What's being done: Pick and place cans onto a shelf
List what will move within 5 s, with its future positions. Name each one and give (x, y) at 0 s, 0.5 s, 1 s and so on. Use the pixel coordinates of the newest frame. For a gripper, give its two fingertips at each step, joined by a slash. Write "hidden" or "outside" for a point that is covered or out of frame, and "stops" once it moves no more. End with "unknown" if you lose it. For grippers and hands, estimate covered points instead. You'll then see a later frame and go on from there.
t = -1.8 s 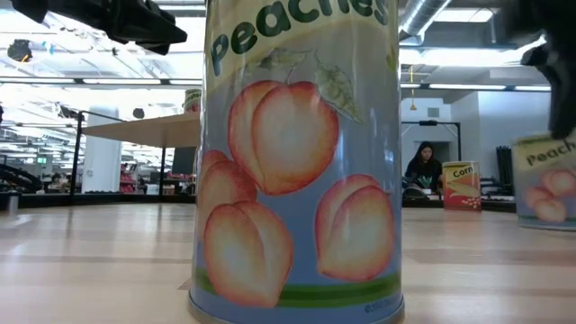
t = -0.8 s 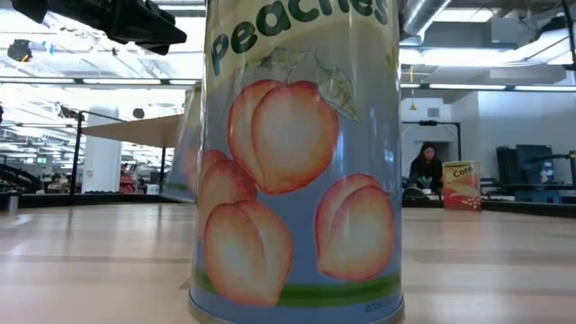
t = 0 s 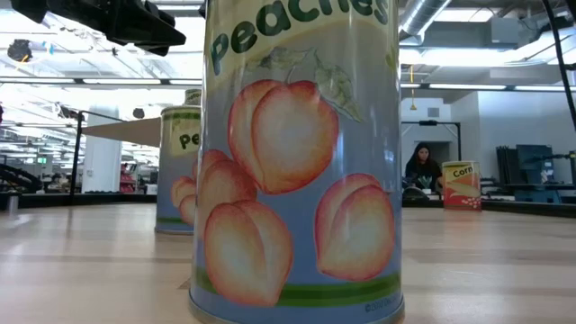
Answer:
blue peaches can: (193, 170) (193, 170) (193, 170) (193, 170) (193, 170) (193, 170) (193, 171) (173, 148) (144, 73) (145, 63) (154, 72)
robot's left gripper: (182, 39)/(182, 39) (163, 19)/(163, 19) (180, 17)/(178, 16) (224, 68)/(216, 62) (222, 103)/(218, 99) (220, 105)/(216, 100) (215, 118)/(211, 115) (173, 107)/(173, 107) (117, 29)/(117, 29) (117, 23)/(117, 23) (139, 48)/(139, 48)
robot's right gripper: (220, 112)/(209, 107) (305, 84)/(304, 84) (386, 64)/(384, 64) (409, 62)/(408, 62) (409, 66)/(408, 66) stops

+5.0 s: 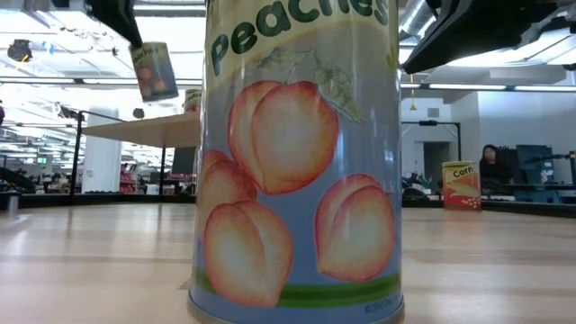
blue peaches can: (154, 72) (155, 96) (165, 105) (163, 107) (163, 107) (163, 107) (163, 107) (164, 107) (169, 108) stops
robot's left gripper: (139, 48)/(139, 48) (144, 76)/(144, 76) (158, 91)/(158, 91) (155, 92)/(155, 92) (159, 90)/(159, 90) (160, 82)/(158, 84) (143, 91)/(143, 91) (152, 116)/(152, 116) (157, 113)/(157, 113) (159, 110)/(159, 110) (158, 77)/(158, 77)
robot's right gripper: (409, 69)/(408, 68) (409, 69)/(408, 68) (409, 69)/(408, 68) (409, 69)/(408, 68) (409, 69)/(408, 68) (409, 69)/(408, 68) (409, 69)/(408, 68) (411, 71)/(410, 70) (411, 70)/(410, 70) (411, 70)/(410, 70) (406, 136)/(406, 136)

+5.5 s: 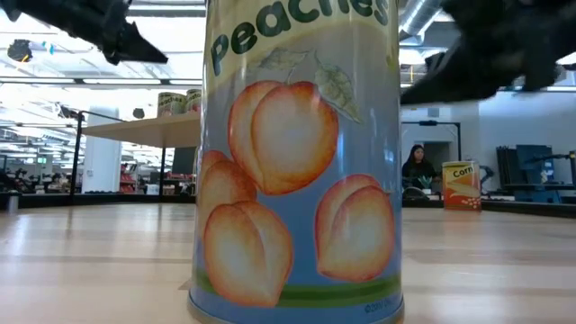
robot's left gripper: (167, 63)/(167, 63) (181, 56)/(181, 56) (181, 54)/(181, 54) (181, 60)/(181, 60) (181, 61)/(181, 61) (179, 73)/(179, 73) (177, 78)/(177, 78) (178, 78)/(178, 78) (177, 82)/(177, 82) (175, 86)/(175, 86) (175, 87)/(175, 87)
robot's right gripper: (394, 102)/(394, 102) (407, 59)/(407, 59) (404, 9)/(382, 22) outside/(471, 11) outside outside outside outside outside outside outside

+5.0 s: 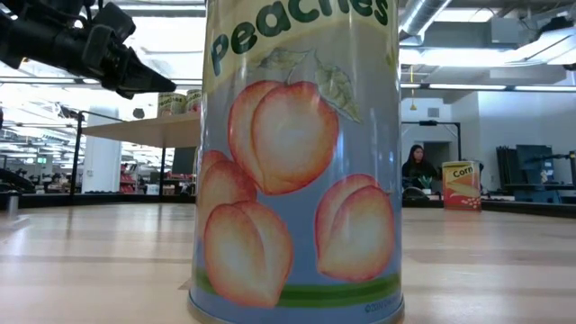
teal tomatoes can: hidden hidden (462, 131) hidden hidden hidden hidden (190, 170) (192, 170) (194, 171) (182, 160)
robot's left gripper: (175, 87)/(175, 87) (174, 90)/(174, 90) (173, 92)/(173, 92) (173, 94)/(173, 94) (171, 99)/(171, 99) (167, 91)/(167, 91) (152, 73)/(152, 73) (150, 52)/(150, 52) (191, 52)/(191, 52) (212, 106)/(208, 103) (214, 126)/(209, 127)
robot's right gripper: outside outside (436, 51)/(436, 51) (303, 39)/(303, 40) (294, 93)/(293, 93) (374, 145)/(374, 144) (273, 134)/(272, 135) (217, 96)/(217, 96) (296, 104)/(296, 104) (378, 85)/(378, 85) (380, 87)/(379, 87)

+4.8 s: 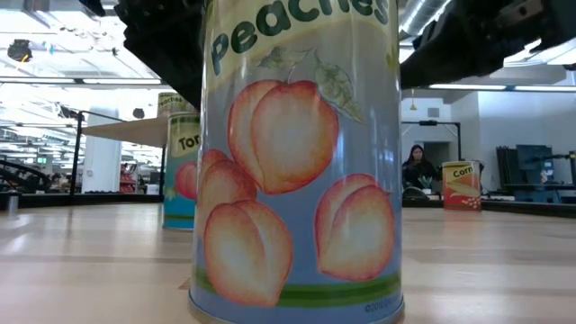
teal tomatoes can: (195, 171) (163, 145) (152, 88) (157, 66) (165, 82) (171, 96) (172, 98) stops
robot's left gripper: (221, 122)/(216, 120) (166, 131)/(166, 131) (126, 38)/(126, 38) (140, 43)/(140, 43) (153, 70)/(153, 70) (161, 74)/(160, 75) (168, 72)/(164, 73) (171, 71)/(168, 72) (171, 72)/(168, 73) (168, 76)/(165, 78) (166, 60)/(163, 62)

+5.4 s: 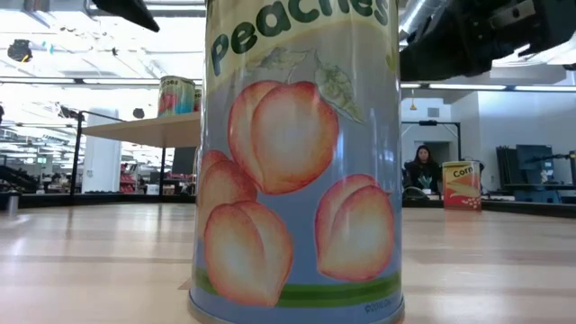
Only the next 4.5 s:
red corn can: (462, 185) (462, 185) (462, 185) (462, 185) (462, 185) (462, 185) (468, 184) (452, 168) hidden (210, 148)
robot's left gripper: (158, 33)/(157, 33) (167, 42)/(166, 42) (165, 30)/(164, 30) (172, 34)/(172, 34) (172, 34)/(172, 34) (172, 36)/(171, 36) (171, 42)/(171, 42) (173, 28)/(173, 28) (172, 34)/(172, 34) (170, 41)/(170, 41)
robot's right gripper: (372, 79)/(372, 79) (400, 37)/(399, 38) (395, 52)/(394, 53) (434, 113)/(436, 113) (450, 143)/(461, 138) (454, 167)/(462, 162) (458, 167)/(458, 167) (437, 125)/(437, 125) (336, 68)/(336, 68) (208, 93)/(208, 93)

